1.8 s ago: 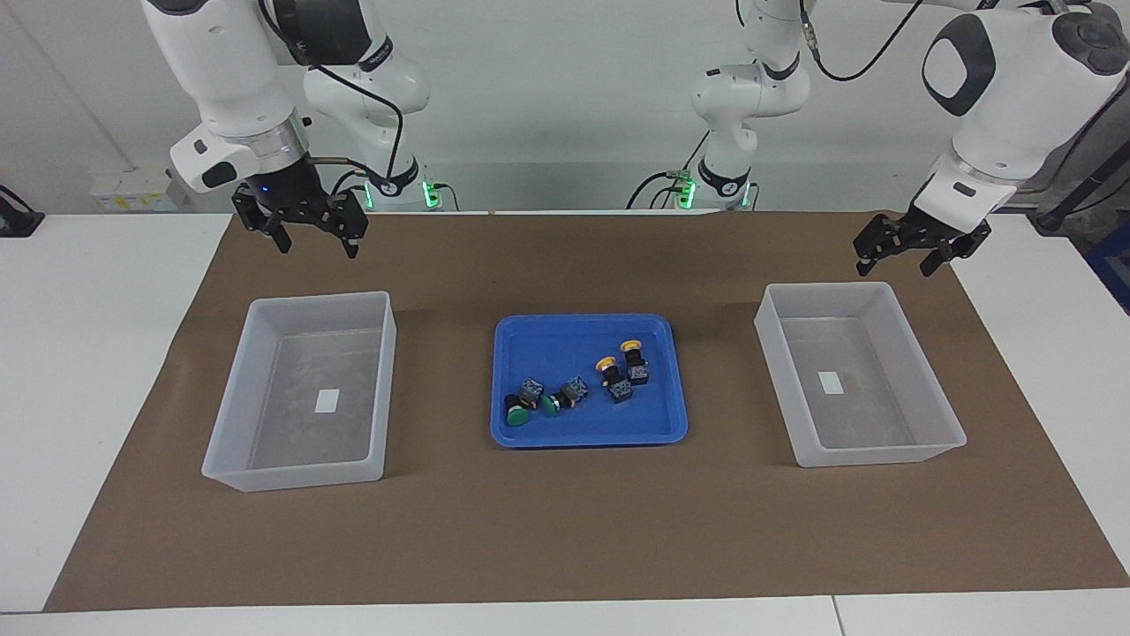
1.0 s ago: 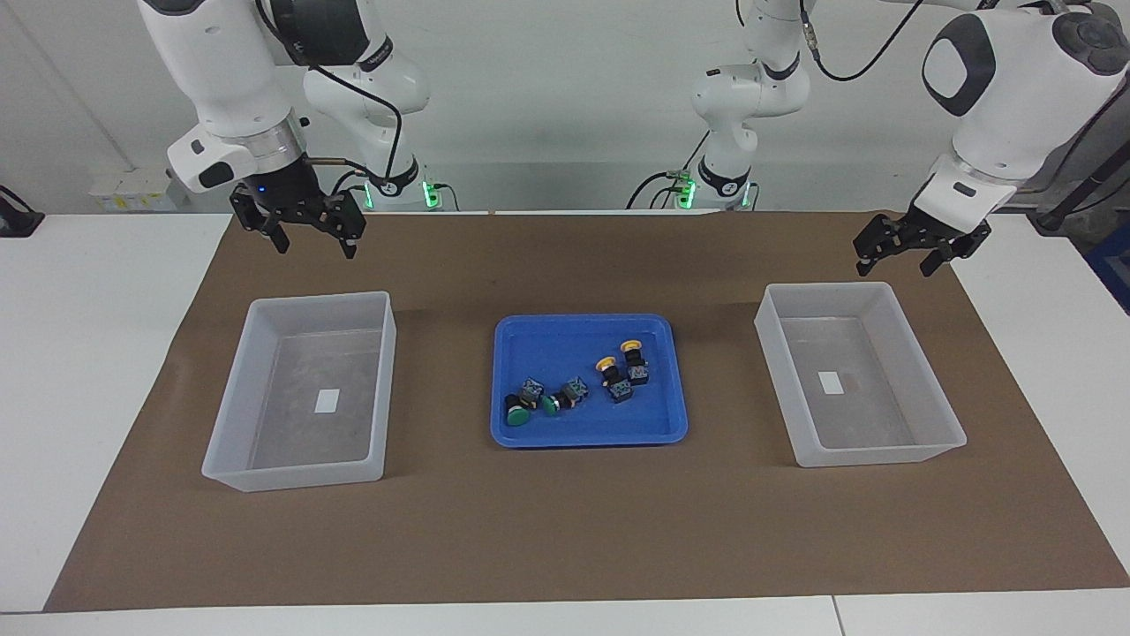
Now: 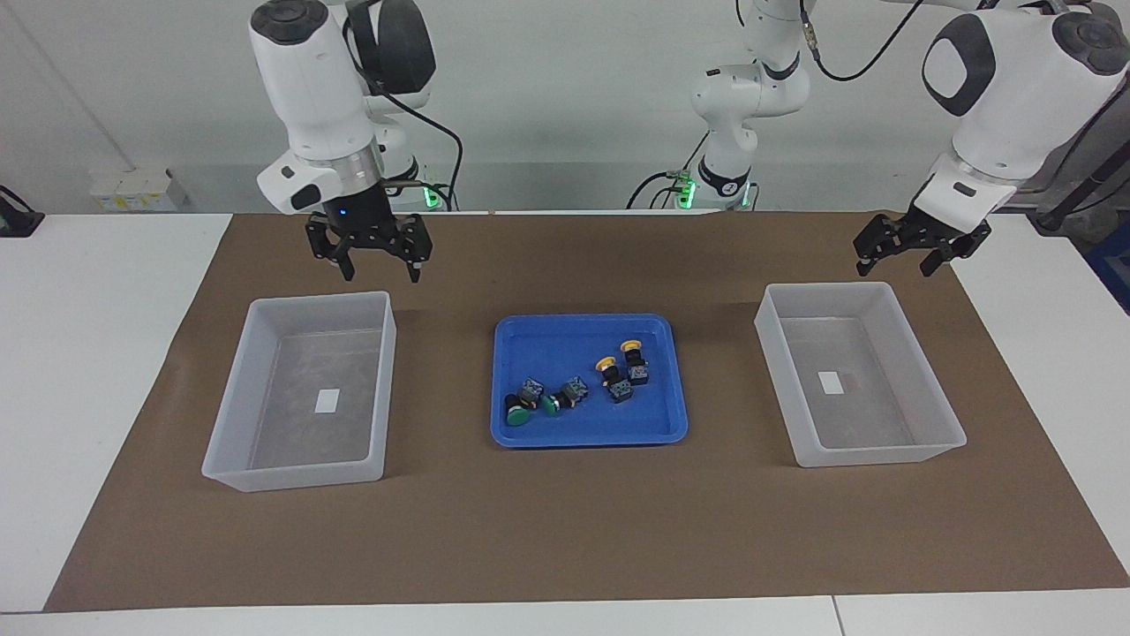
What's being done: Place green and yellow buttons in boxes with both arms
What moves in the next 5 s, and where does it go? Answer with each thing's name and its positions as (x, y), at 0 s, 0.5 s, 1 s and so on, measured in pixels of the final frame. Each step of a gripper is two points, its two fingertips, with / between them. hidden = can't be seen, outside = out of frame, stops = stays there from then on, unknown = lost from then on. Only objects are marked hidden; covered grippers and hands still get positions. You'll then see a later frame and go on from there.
green push button with contact block: (563, 396) (563, 396) (563, 396) (563, 396) (563, 396) (563, 396) (559, 391) (510, 374) (428, 362) (363, 369) (327, 389)
robot's left gripper: (866, 271)/(925, 270) (866, 271)/(925, 270) (866, 271)/(925, 270) (866, 271)/(925, 270) (866, 271)/(925, 270) (866, 271)/(925, 270) (866, 271)/(925, 270) (866, 271)/(925, 270) (866, 271)/(925, 270) (849, 269)/(909, 270) (814, 290)/(872, 291)
robot's right gripper: (369, 284)/(428, 286) (428, 323)/(482, 330) (498, 362)/(546, 379) (550, 369)/(590, 395) (551, 372)/(586, 401) (559, 380)/(587, 406) (566, 386)/(580, 399) (512, 358)/(527, 372) (422, 347)/(441, 359) (349, 352)/(372, 359) (318, 380)/(341, 379)

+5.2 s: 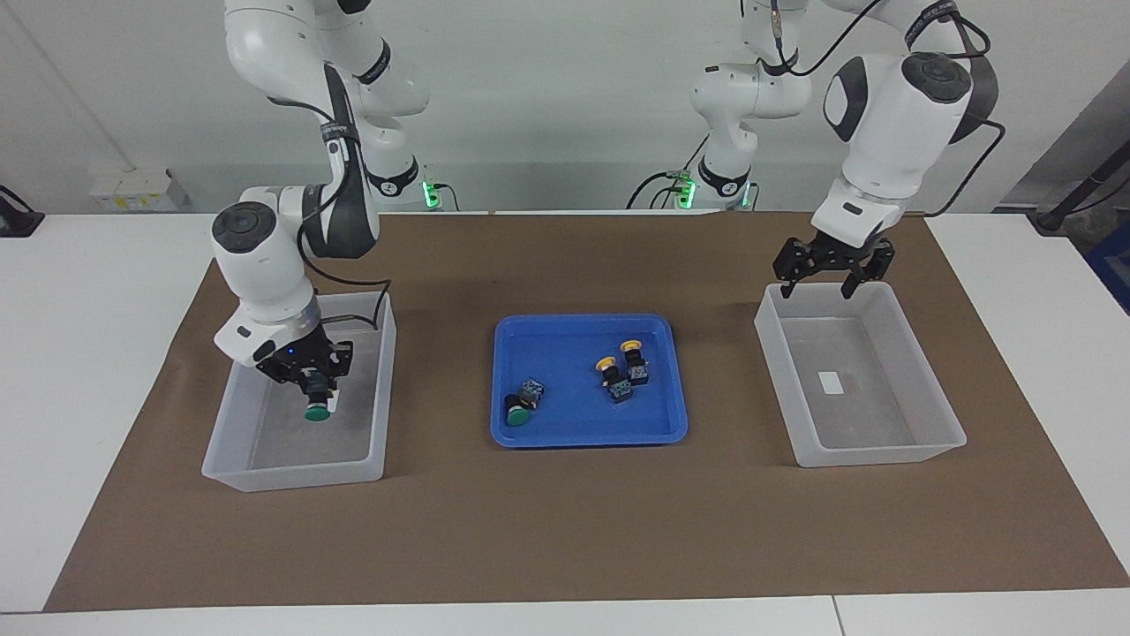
green push button with contact block: (316, 399) (319, 415) (327, 424) stops
dark button contact block: (531, 390) (531, 390) (531, 390) (531, 390) (531, 390) (531, 390) (531, 390) (531, 390) (520, 386) (485, 379) (414, 374)
yellow push button: (634, 362) (634, 362) (634, 362) (634, 362) (634, 362) (634, 362) (634, 362) (632, 362) (677, 363) (770, 360) (841, 367)
robot's left gripper: (784, 295)/(840, 294) (749, 304)/(803, 301) (687, 343)/(737, 338) (650, 357)/(697, 353) (626, 364)/(671, 361) (625, 366)/(661, 364) (617, 373)/(642, 372) (619, 375)/(640, 374) (655, 375)/(677, 372) (760, 367)/(785, 364) (832, 370)/(857, 369)
robot's right gripper: (307, 392)/(331, 389) (315, 419)/(338, 415) (292, 418)/(345, 410) (341, 372)/(396, 377) (432, 372)/(481, 389) (497, 386)/(540, 407) (512, 391)/(548, 408) (520, 398)/(537, 406) (495, 388)/(514, 398) (481, 385)/(501, 393) (395, 373)/(419, 378)

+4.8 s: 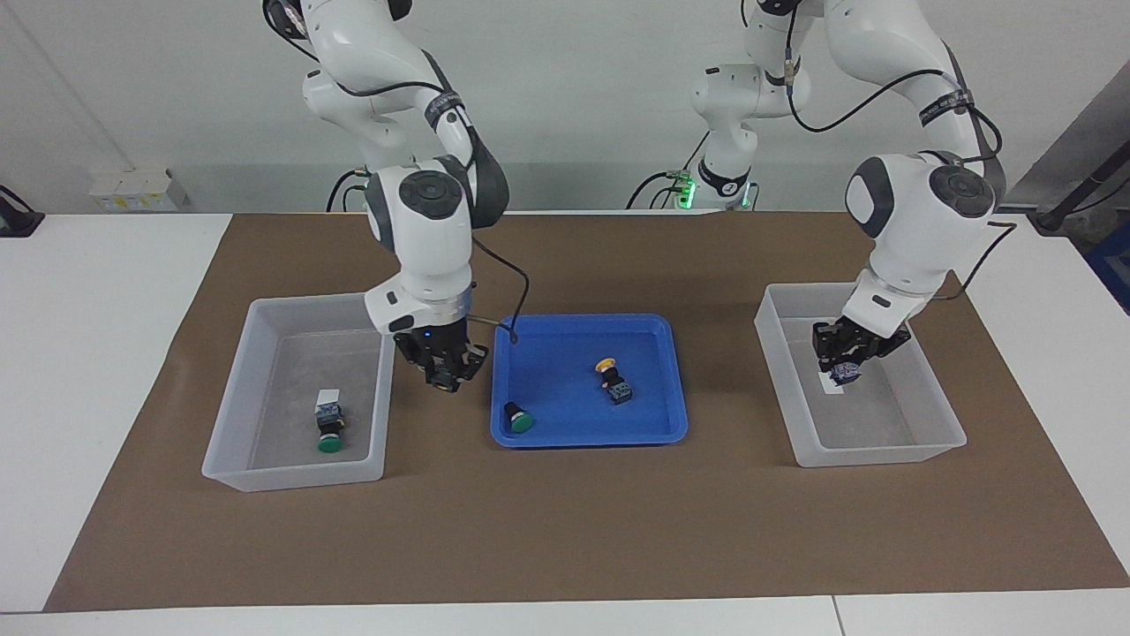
dark button contact block: (447, 376) (342, 368) (303, 388) (300, 414) stops
yellow push button: (842, 364) (837, 373) (830, 374) (815, 381) stops
robot's left gripper: (827, 368)/(852, 368) (822, 379)/(845, 378) (814, 380)/(837, 380) (808, 378)/(847, 378) (813, 376)/(864, 377) (817, 377)/(873, 380) (785, 366)/(842, 366) (727, 368)/(781, 363) stops
robot's right gripper: (428, 380)/(450, 386) (328, 374)/(353, 377) (292, 404)/(317, 403) (288, 426)/(312, 425) (282, 421)/(321, 418) (291, 409)/(344, 407) (385, 408)/(437, 406) (482, 412)/(528, 403) (505, 419)/(547, 408) (515, 420)/(542, 412) (505, 418)/(526, 414)

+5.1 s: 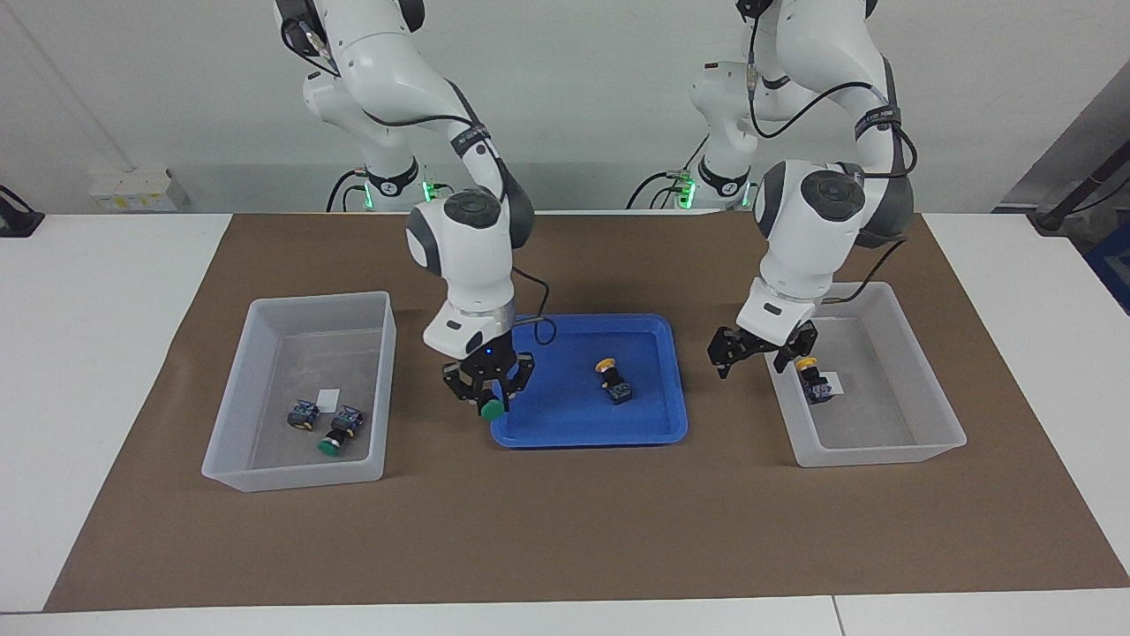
green button head: (489, 405) (360, 394) (298, 412) (284, 432) (286, 443) (293, 454) stops
yellow push button: (614, 380) (614, 380) (614, 380) (614, 380) (613, 380) (613, 383) (636, 390) (716, 396) (827, 394) (841, 395) (871, 392)
robot's left gripper: (725, 375)/(777, 369) (685, 377)/(732, 370) (616, 393)/(658, 382) (596, 391)/(636, 381) (596, 389)/(620, 384) (603, 391)/(617, 387) (648, 403)/(662, 397) (745, 396)/(760, 390) (814, 395)/(830, 391) (850, 395)/(866, 392) (851, 385)/(894, 380)
robot's right gripper: (482, 412)/(503, 409) (352, 399)/(376, 400) (276, 424)/(301, 422) (273, 444)/(297, 442) (274, 452)/(299, 450) (272, 450)/(311, 446) (267, 408)/(327, 406) (308, 325)/(367, 327) (305, 266)/(367, 268) (286, 244)/(349, 247) (296, 245)/(358, 247)

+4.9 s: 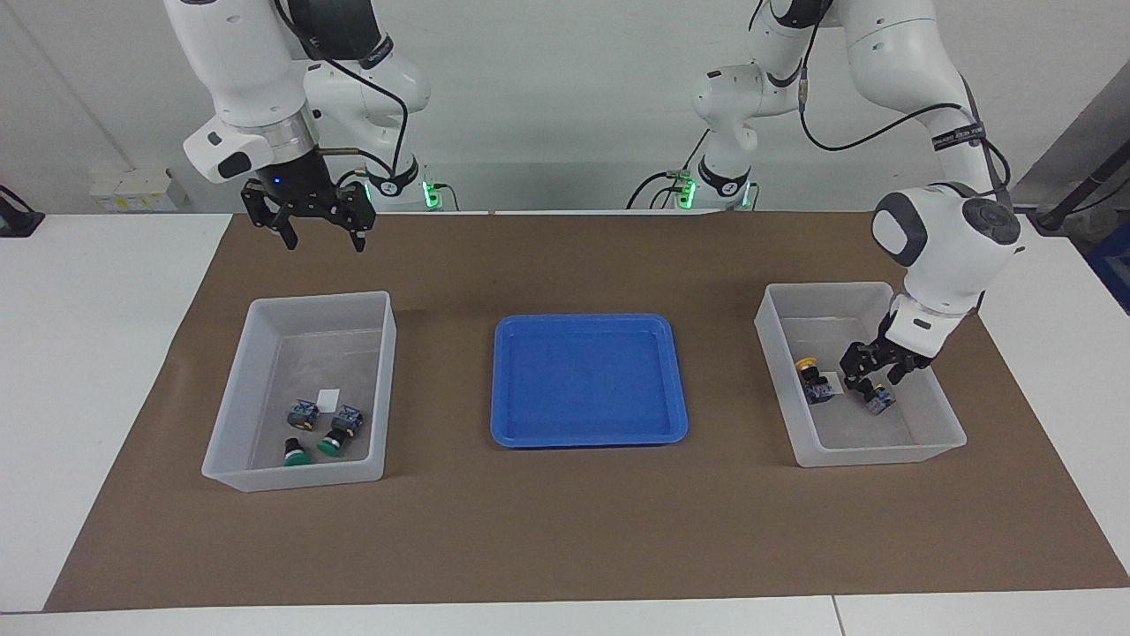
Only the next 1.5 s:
robot's left gripper: (854, 386)/(890, 382) (856, 377)/(910, 374) (839, 334)/(899, 335) (839, 278)/(901, 281)

